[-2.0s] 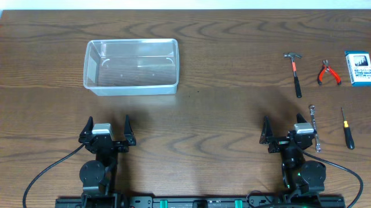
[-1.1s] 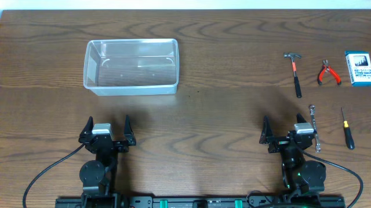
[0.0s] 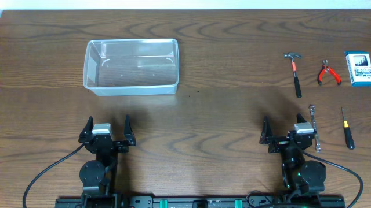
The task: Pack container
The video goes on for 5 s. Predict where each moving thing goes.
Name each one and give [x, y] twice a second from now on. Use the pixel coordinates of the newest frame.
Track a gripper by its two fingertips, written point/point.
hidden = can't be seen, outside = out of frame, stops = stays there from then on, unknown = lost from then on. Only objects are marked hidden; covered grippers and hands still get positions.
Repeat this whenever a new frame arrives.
left gripper: [91, 117]/[128, 115] [91, 117]/[128, 115] [91, 117]/[128, 115] [91, 117]/[128, 115] [91, 117]/[128, 115] [90, 117]/[127, 114] [74, 122]/[119, 120] [62, 113]/[114, 111] [64, 102]/[113, 98] [66, 108]/[113, 105] [68, 115]/[115, 109]
right gripper: [266, 116]/[299, 114] [265, 117]/[297, 113] [266, 114]/[291, 116] [253, 122]/[278, 120] [273, 114]/[307, 114] [259, 116]/[304, 114] [239, 102]/[283, 100] [219, 95]/[259, 89] [182, 78]/[219, 69] [165, 70]/[199, 62] [165, 68]/[195, 66]

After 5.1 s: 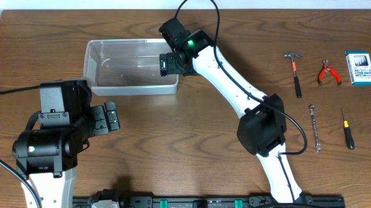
clear plastic container: [132, 66] [132, 66] [132, 66] [132, 66] [132, 66] [132, 66] [132, 66] [134, 66] [135, 66] [142, 66] [152, 67]
right gripper: [165, 68]/[195, 67] [167, 63]/[194, 64] [169, 64]/[193, 64] [171, 69]/[192, 68] [171, 69]/[191, 68] [170, 62]/[188, 61] [171, 64]/[187, 62] [174, 65]/[185, 64] [176, 67]/[183, 66] [183, 65]/[188, 65] [192, 62]/[198, 62]

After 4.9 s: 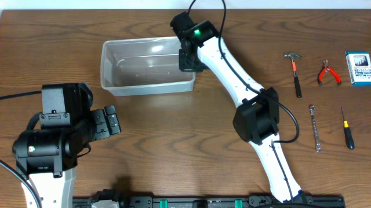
clear plastic container: [148, 66] [165, 72] [201, 61] [211, 72] [222, 84] [226, 95] [233, 94] stops
right gripper: [189, 64]/[194, 63] [206, 58]/[211, 57] [242, 46]/[247, 44] [254, 60]/[259, 59] [265, 75]/[271, 74] [271, 88]/[276, 87] [277, 90]/[282, 90] [282, 90]/[288, 90] [279, 90]/[288, 90] [284, 81]/[292, 81] [285, 75]/[294, 75]

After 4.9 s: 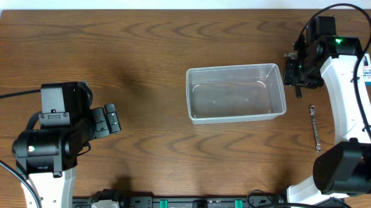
right gripper: [287, 74]/[296, 74] [279, 78]/[288, 77] [276, 80]/[286, 79] [277, 80]/[285, 79] [277, 80]/[285, 80] [278, 80]/[284, 80] [278, 80]/[284, 80] [278, 81]/[285, 81] [293, 72]/[307, 72] [308, 63]/[329, 64] [323, 54]/[351, 55]

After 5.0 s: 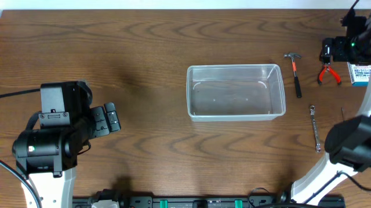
right gripper: [323, 54]/[351, 55] [310, 55]/[336, 55] [297, 56]/[321, 56] [284, 57]/[306, 56] [285, 61]/[305, 60] [285, 61]/[305, 60] [285, 60]/[305, 60] [284, 61]/[303, 60] [284, 61]/[302, 60] [286, 61]/[301, 60] [290, 61]/[297, 60]

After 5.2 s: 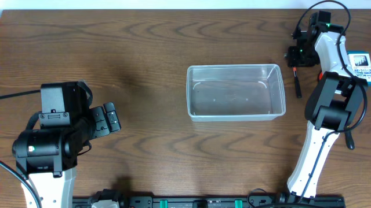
small claw hammer: [295, 75] [298, 70] [300, 57] [279, 44] [238, 64] [230, 91] [227, 94] [225, 96] [225, 102] stops
right gripper: [291, 61]/[296, 60] [294, 56]/[299, 55] [296, 44]/[300, 43] [272, 38]/[277, 34] [228, 62]/[231, 57] [217, 88]/[219, 84] [213, 92]/[214, 88] [212, 94]/[213, 90] [212, 97]/[215, 90] [209, 90]/[214, 78] [284, 43]/[318, 38]

